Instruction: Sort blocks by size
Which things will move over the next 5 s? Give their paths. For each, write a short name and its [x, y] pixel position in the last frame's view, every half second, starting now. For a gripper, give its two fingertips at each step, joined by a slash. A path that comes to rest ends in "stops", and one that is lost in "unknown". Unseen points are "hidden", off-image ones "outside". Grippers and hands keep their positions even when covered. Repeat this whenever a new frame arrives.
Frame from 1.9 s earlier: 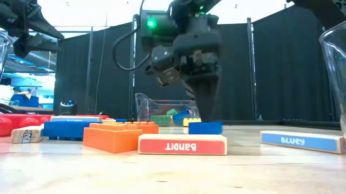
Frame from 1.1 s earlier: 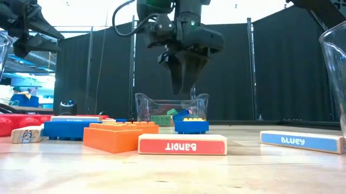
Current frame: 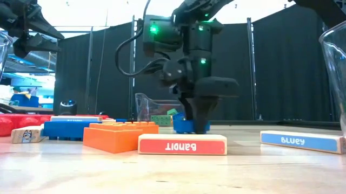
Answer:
small blue brick: [191, 126] [178, 118] [164, 110] [148, 115] stops
wooden block with blue Bluey label: [302, 142] [302, 142] [302, 142] [302, 142] [302, 142] [305, 142] [262, 132] [189, 117] hidden hidden hidden
robot's right gripper: [196, 128]/[190, 125] [159, 75]/[162, 74] [165, 77]/[176, 77] [186, 78]/[194, 85] [262, 122]/[264, 120] [286, 138]/[287, 134] [254, 137]/[258, 136] [96, 42]/[103, 51] outside outside outside/[46, 12]

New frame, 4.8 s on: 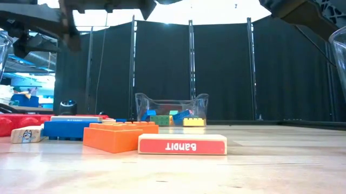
orange brick: [112, 137] [112, 137] [112, 137] [122, 136] [114, 117] [133, 87] [154, 102] [159, 113] [158, 113] hidden hidden
orange brick: [135, 131] [135, 131] [134, 131] [130, 131] [136, 128] [137, 130] [136, 131] [136, 131] [136, 131] [139, 131] [141, 122]
robot's right gripper: outside [106, 38]/[126, 59] [105, 108]/[132, 116] [124, 140]/[149, 142] [118, 126]/[133, 129] [128, 68]/[135, 71] [166, 87]/[175, 88] [156, 69]/[162, 77] [114, 61]/[107, 63] [140, 114]/[130, 110] [150, 131]/[144, 128]

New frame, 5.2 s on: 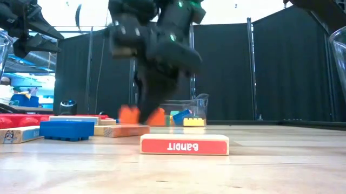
orange brick: [142, 116] [137, 67] [167, 112] hidden hidden hidden hidden hidden hidden hidden hidden
small blue brick: [121, 123] [121, 123] [121, 123] [121, 123] [121, 123] [124, 123] [168, 125] [251, 124] [255, 124] stops
robot's right gripper: [141, 114]/[138, 113] [135, 66]/[139, 65] [159, 81]/[170, 81] [114, 56]/[128, 62] [98, 90]/[108, 94] [115, 113]/[121, 116] [162, 117]/[164, 117] [203, 70]/[205, 70] [247, 79]/[259, 76] [249, 101]/[263, 100] [261, 105]/[256, 103]

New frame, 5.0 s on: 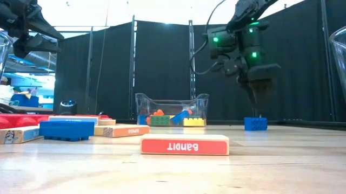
small blue brick: [255, 124] [263, 124] [215, 94] [181, 67] [169, 112] stops
wooden block with red label: hidden hidden hidden hidden hidden hidden hidden [147, 128] [149, 128] [156, 126] [132, 88]
robot's right gripper: [261, 105]/[256, 103] [266, 123]/[262, 121] [193, 82]/[196, 84] [180, 61]/[184, 63] [162, 66]/[169, 72] [127, 77]/[137, 84] [108, 115]/[120, 119] [140, 131]/[146, 131] [145, 93]/[153, 95] [144, 109]/[159, 111] [164, 131]/[168, 131]

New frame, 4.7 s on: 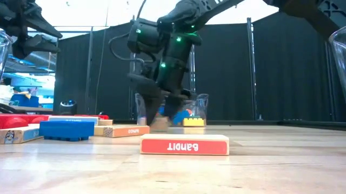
wooden block with red label: [159, 125] [114, 63] [69, 1] hidden hidden hidden hidden hidden hidden hidden hidden
large red brick: [93, 121] [93, 121] [93, 121] [93, 121] [93, 121] [93, 121] [93, 121] [102, 121] [124, 122] [197, 122] [208, 122]
large red brick: hidden hidden hidden hidden hidden hidden hidden hidden [111, 123] [182, 124] [191, 124]
large green brick: hidden hidden hidden hidden hidden hidden hidden hidden hidden [169, 123] [178, 124]
wooden block with orange Bingo label: [127, 131] [127, 131] [127, 131] [127, 131] [127, 131] [127, 131] [127, 131] [127, 131] [127, 131] [135, 132] [136, 132]
robot's left gripper: [60, 51]/[62, 38] [59, 52]/[60, 40] [59, 54]/[61, 42] [59, 54]/[61, 42] [59, 54]/[60, 42] [55, 65]/[60, 54] [47, 97]/[48, 97] [37, 117]/[37, 117] [86, 129]/[86, 129] [114, 95]/[114, 95] [78, 109]/[78, 109]
robot's right gripper: [149, 121]/[164, 121] [151, 118]/[155, 119] outside outside outside outside outside outside outside outside outside

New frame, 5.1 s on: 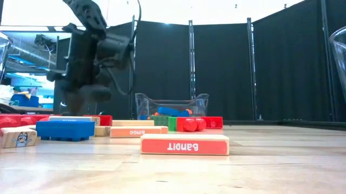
large red brick: [208, 122] [208, 122] [208, 122] [208, 122] [208, 122] [209, 123] [210, 123] [215, 124] [233, 61] hidden hidden
robot's left gripper: [76, 115]/[76, 115] [132, 109]/[132, 109] [160, 45]/[160, 45] outside outside outside outside outside outside outside outside
robot's right gripper: outside outside outside [215, 75]/[213, 77] [214, 124]/[212, 119] [214, 106]/[213, 108] [209, 103]/[202, 102] [221, 133]/[212, 130] [221, 74]/[219, 77] outside outside

